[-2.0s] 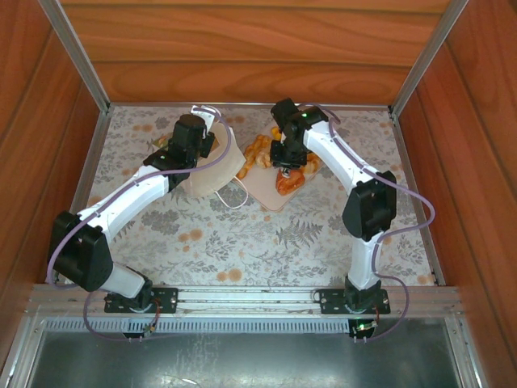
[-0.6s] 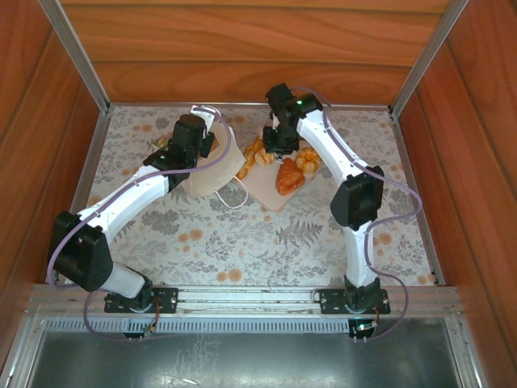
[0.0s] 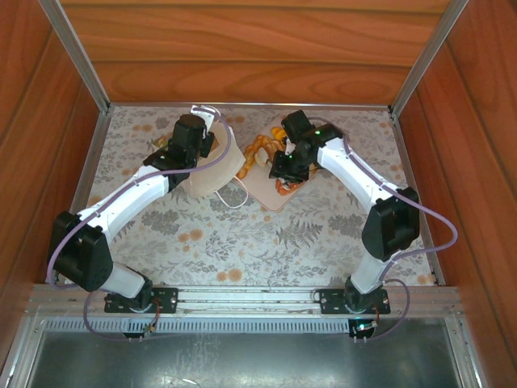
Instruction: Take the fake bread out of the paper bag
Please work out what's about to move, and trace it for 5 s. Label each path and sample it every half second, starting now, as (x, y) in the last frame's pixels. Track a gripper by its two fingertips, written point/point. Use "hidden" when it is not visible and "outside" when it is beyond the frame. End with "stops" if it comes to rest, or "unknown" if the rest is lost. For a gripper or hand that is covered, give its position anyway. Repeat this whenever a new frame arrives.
metal tongs with white tips: (273, 170) (270, 169) (270, 170) (272, 170) (277, 172) (276, 171) (274, 168) (255, 170) (229, 173) (214, 167) (208, 167)
robot's right gripper: (271, 176)/(283, 180) (266, 177)/(278, 182) (265, 179)/(277, 183) (270, 179)/(278, 182) (272, 180)/(284, 184) (270, 180)/(283, 184) (276, 175)/(286, 178) (252, 183)/(261, 185) (224, 189)/(232, 190) (206, 184)/(215, 186) (203, 185)/(211, 188)

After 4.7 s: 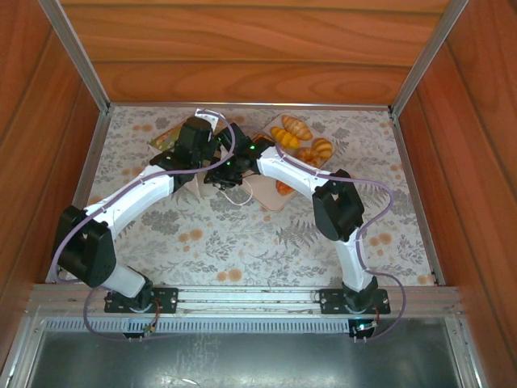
metal tongs with white tips: (208, 165) (208, 168) (208, 171) (205, 166) (203, 161) (201, 158) (200, 160) (205, 166) (212, 173) (216, 174) (220, 175)
robot's left gripper: (203, 131)/(203, 131) (203, 126)/(203, 127) (203, 136)/(203, 136) (204, 138)/(204, 138) (205, 136)/(205, 136) (208, 138)/(208, 138) (208, 140)/(208, 140) (205, 136)/(205, 137) (202, 135)/(202, 135) stops
robot's right gripper: (204, 183)/(213, 185) (207, 194)/(215, 196) (208, 187)/(217, 191) (206, 181)/(216, 185) (201, 176)/(211, 180) (195, 169)/(208, 176) (201, 176)/(206, 179) (211, 179)/(214, 180) (219, 183)/(222, 184) (222, 183)/(227, 184) (228, 181)/(230, 182)

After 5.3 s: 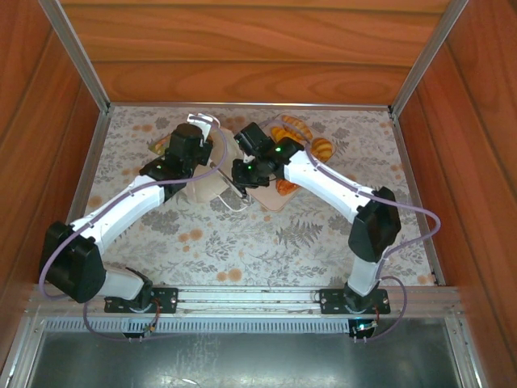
paper bag: (198, 160) (193, 157) (186, 154) (185, 156) stops
metal tongs with white tips: (223, 175) (245, 191) (268, 212) (274, 218) (276, 216) (274, 220) (273, 222) (273, 222) (273, 222) (272, 220) (279, 217)
reddish-brown triangular pastry: (289, 177) (289, 177) (289, 177) (289, 177) (289, 177) (289, 177) (289, 177) (289, 177) (289, 177) (284, 177) (278, 181)
robot's left gripper: (197, 133)/(197, 133) (189, 127)/(189, 127) (180, 127)/(180, 127) (181, 129)/(181, 129) (184, 130)/(184, 130) stops
robot's right gripper: (235, 183)/(238, 183) (264, 201)/(267, 201) (293, 223)/(297, 223) (296, 225)/(299, 225) (295, 224)/(297, 224) (291, 224)/(298, 225) (286, 219)/(304, 221) (276, 232)/(304, 228) (272, 235)/(299, 229) (272, 229)/(290, 225) (279, 223)/(292, 219)

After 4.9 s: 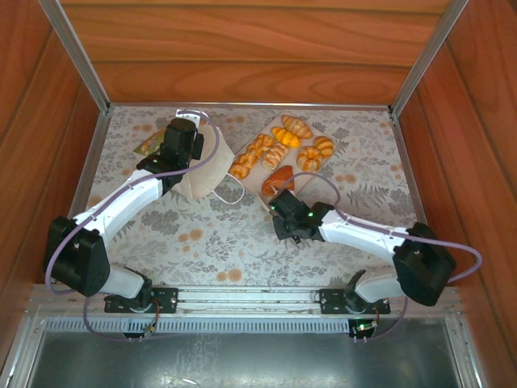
paper bag: (187, 158) (189, 158) (190, 158) (191, 158) (191, 159) (191, 159) (192, 161) (192, 161) (196, 159) (199, 158) (200, 159)
metal tongs with white tips: (277, 219) (288, 207) (281, 198) (274, 193) (274, 192) (281, 190) (284, 189) (271, 188) (240, 181) (219, 175) (213, 172)
reddish-brown triangular pastry: (278, 181) (278, 181) (278, 181) (278, 181) (279, 180) (286, 178) stops
robot's left gripper: (187, 131)/(187, 131) (185, 130)/(186, 130) (186, 130)/(186, 130) (186, 128)/(186, 129) (186, 129)/(186, 129) (186, 129)/(186, 129) (187, 129)/(187, 129) (190, 131)/(190, 131) (198, 128)/(198, 128) (202, 127)/(202, 127) (203, 127)/(203, 127)
robot's right gripper: (278, 225)/(291, 221) (286, 218)/(297, 216) (276, 205)/(282, 205) (264, 202)/(271, 203) (265, 206)/(272, 207) (274, 206)/(280, 207) (278, 204)/(284, 205) (270, 194)/(276, 196) (232, 190)/(238, 191) (214, 184)/(221, 185) (208, 185)/(215, 186)

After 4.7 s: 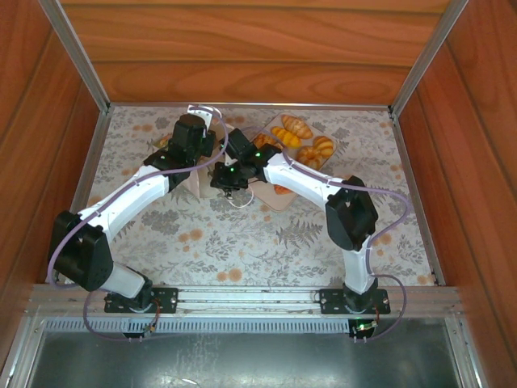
paper bag: (200, 158) (201, 160) (203, 161) (203, 154) (201, 151) (199, 151) (198, 151) (197, 152) (197, 151) (197, 149) (199, 144)
metal tongs with white tips: (215, 173) (212, 171) (210, 170) (205, 164) (202, 163) (207, 165) (213, 167) (219, 169) (227, 171) (234, 173) (254, 182)
long baguette: hidden hidden hidden hidden hidden hidden hidden (209, 154) (212, 154) (217, 154) (229, 159)
robot's left gripper: (202, 127)/(202, 127) (203, 129)/(203, 129) (206, 133)/(206, 133) (208, 133)/(208, 133) (209, 136)/(209, 136) (208, 137)/(209, 137) (204, 133)/(204, 133) (202, 134)/(203, 134) (202, 129)/(202, 129) (202, 126)/(202, 126) (200, 124)/(200, 124)
robot's right gripper: (211, 185)/(218, 186) (209, 183)/(217, 184) (208, 179)/(221, 184) (204, 171)/(217, 179) (202, 172)/(214, 179) (204, 172)/(211, 176) (214, 172)/(221, 176) (219, 175)/(226, 178) (225, 179)/(231, 182) (234, 181)/(241, 184) (252, 189)/(259, 191)

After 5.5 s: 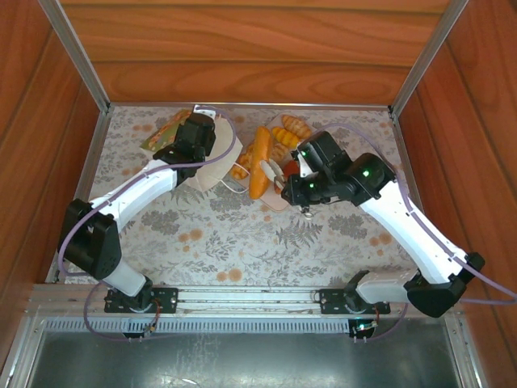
paper bag: (195, 150) (194, 142) (193, 144) (192, 144) (191, 145) (191, 145) (191, 145) (194, 143) (196, 140) stops
metal tongs with white tips: (284, 187) (289, 184) (280, 175) (277, 175) (277, 175) (279, 176) (275, 175) (282, 173) (299, 174) (344, 189) (348, 202)
long baguette: (260, 162) (269, 171) (265, 173) (263, 175) (263, 177) (266, 186) stops
robot's left gripper: (195, 127)/(195, 127) (181, 123)/(181, 123) (179, 125)/(179, 125) (178, 125)/(178, 125) (177, 124)/(177, 124) (177, 124)/(177, 124) (177, 124)/(177, 124) (178, 125)/(178, 125) (178, 116)/(178, 116) (166, 116)/(167, 116) (167, 120)/(167, 120)
robot's right gripper: (283, 195)/(291, 195) (289, 194)/(298, 191) (282, 190)/(290, 186) (280, 190)/(287, 186) (280, 191)/(287, 186) (282, 194)/(291, 188) (276, 196)/(288, 188) (275, 190)/(288, 183) (296, 180)/(305, 177) (345, 200)/(355, 201) (343, 207)/(352, 210)

